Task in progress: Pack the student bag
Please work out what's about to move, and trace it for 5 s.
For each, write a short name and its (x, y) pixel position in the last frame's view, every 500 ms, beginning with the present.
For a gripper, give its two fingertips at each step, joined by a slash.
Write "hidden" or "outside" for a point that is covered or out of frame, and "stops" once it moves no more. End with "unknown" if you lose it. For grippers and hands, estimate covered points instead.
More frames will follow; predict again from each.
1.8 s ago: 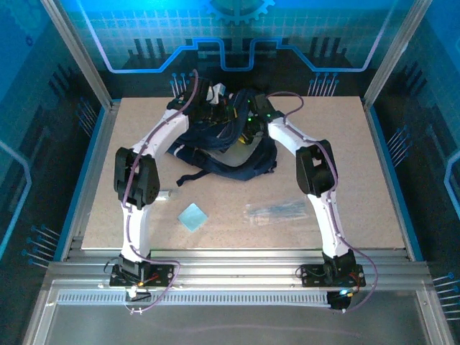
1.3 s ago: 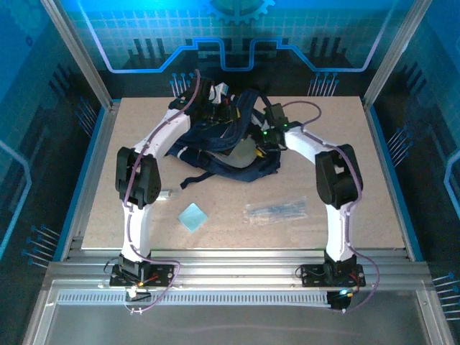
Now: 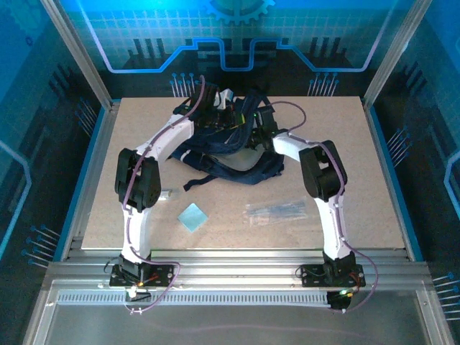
clear plastic pack of pens: (277, 211) (277, 211) (277, 211) (277, 211) (277, 211) (277, 212) (278, 212) (278, 207) (280, 199) (297, 186) (310, 180)
robot's left gripper: (243, 122)/(243, 121) (243, 124)/(244, 124) (244, 139)/(251, 136) (234, 140)/(246, 136) (226, 143)/(237, 138) (224, 141)/(235, 136) (224, 140)/(235, 135) (223, 141)/(235, 136) (223, 144)/(234, 139) (241, 142)/(255, 147) (242, 146)/(255, 154)
robot's right gripper: (228, 135)/(232, 138) (256, 152)/(271, 157) (279, 198)/(304, 209) (270, 205)/(291, 221) (272, 199)/(289, 218) (274, 202)/(290, 220) (280, 206)/(289, 215) (284, 199)/(290, 204) (288, 190)/(288, 190) (303, 175)/(303, 175) (322, 171)/(322, 171)

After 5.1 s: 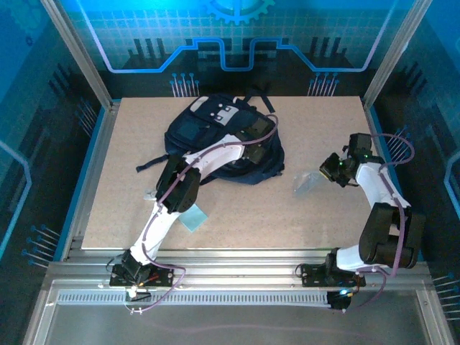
clear plastic pack of pens: (312, 180) (313, 178) (284, 157) (255, 137) hidden hidden hidden hidden hidden hidden hidden
robot's left gripper: (242, 146)/(254, 154) (249, 150)/(250, 151) (239, 126)/(239, 126) (244, 124)/(244, 124) (243, 120)/(243, 119) (243, 118)/(244, 118) (245, 117)/(245, 117) (244, 116)/(244, 116) (245, 115)/(245, 115) (245, 126)/(254, 120) (200, 145)/(207, 135)
robot's right gripper: (322, 171)/(322, 172) (323, 169)/(323, 169) (305, 148)/(305, 148) (261, 129)/(261, 129) (236, 132)/(236, 132) (227, 124)/(236, 133) (242, 131)/(249, 139) (225, 127)/(226, 129) (246, 133)/(250, 138) (265, 158)/(273, 161) (217, 169)/(227, 170)

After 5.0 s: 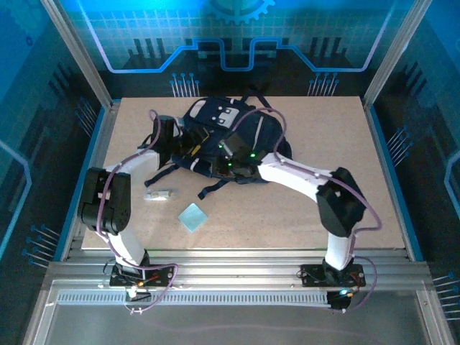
robot's left gripper: (199, 145)/(207, 135) (188, 151)/(195, 140) (189, 149)/(195, 138) (190, 140)/(196, 129) (191, 132)/(198, 121) (191, 140)/(200, 129) (203, 166)/(211, 153) (217, 159)/(217, 158) (215, 156)/(215, 156) (229, 159)/(229, 159) (229, 159)/(229, 159)
robot's right gripper: (216, 169)/(227, 170) (207, 167)/(217, 168) (216, 167)/(217, 167) (227, 171)/(227, 171) (250, 176)/(250, 176) (233, 171)/(233, 171) (223, 167)/(223, 167) (231, 174)/(231, 174) (246, 175)/(246, 175) (231, 178)/(239, 179) (235, 177)/(245, 179)

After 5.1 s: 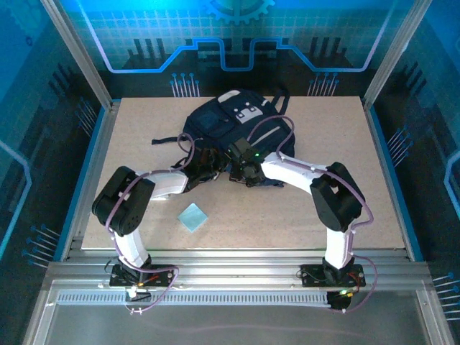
robot's left gripper: (229, 160)/(229, 160) (226, 159)/(226, 159) (223, 161)/(223, 161) (216, 157)/(216, 157) (208, 156)/(208, 156) (200, 141)/(210, 135) (187, 148)/(204, 134) (201, 171)/(211, 158) (203, 164)/(203, 163) stops
robot's right gripper: (235, 177)/(244, 179) (241, 178)/(241, 179) (254, 179)/(255, 179) (280, 167)/(280, 167) (281, 157)/(281, 157) (260, 174)/(260, 174) (229, 172)/(229, 172) (224, 170)/(224, 170) (244, 173)/(244, 173) (275, 152)/(275, 151) (274, 152)/(281, 148)

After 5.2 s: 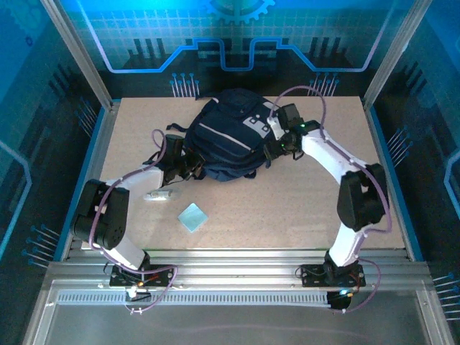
robot's left gripper: (202, 162)/(202, 161) (204, 162)/(205, 162) (204, 163)/(205, 163) (210, 166)/(210, 165) (202, 166)/(212, 160) (228, 166)/(241, 166) (230, 162)/(243, 163) (232, 163)/(246, 163) (236, 164)/(239, 164) (237, 163)/(238, 163) (224, 161)/(224, 161)
robot's right gripper: (271, 153)/(286, 146) (245, 149)/(262, 146) (238, 156)/(254, 153) (234, 174)/(250, 170) (254, 151)/(267, 153) (251, 151)/(251, 151) (251, 146)/(251, 146) (251, 145)/(251, 145) (251, 145)/(251, 146) (253, 145)/(253, 145) (259, 143)/(259, 143)

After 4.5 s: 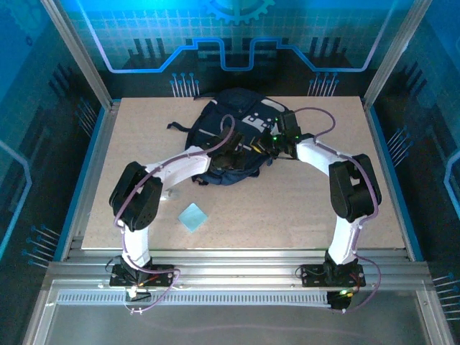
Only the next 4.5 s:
robot's left gripper: (237, 163)/(238, 163) (224, 161)/(225, 161) (236, 160)/(236, 161) (263, 162)/(263, 162) (258, 168)/(258, 168) (237, 164)/(250, 163) (235, 162)/(249, 160) (238, 158)/(251, 155) (242, 156)/(252, 155) (241, 159)/(247, 158)
robot's right gripper: (253, 144)/(253, 145) (259, 143)/(259, 143) (266, 136)/(266, 136) (278, 129)/(289, 136) (265, 146)/(273, 152) (262, 150)/(262, 150) (262, 141)/(262, 141) stops

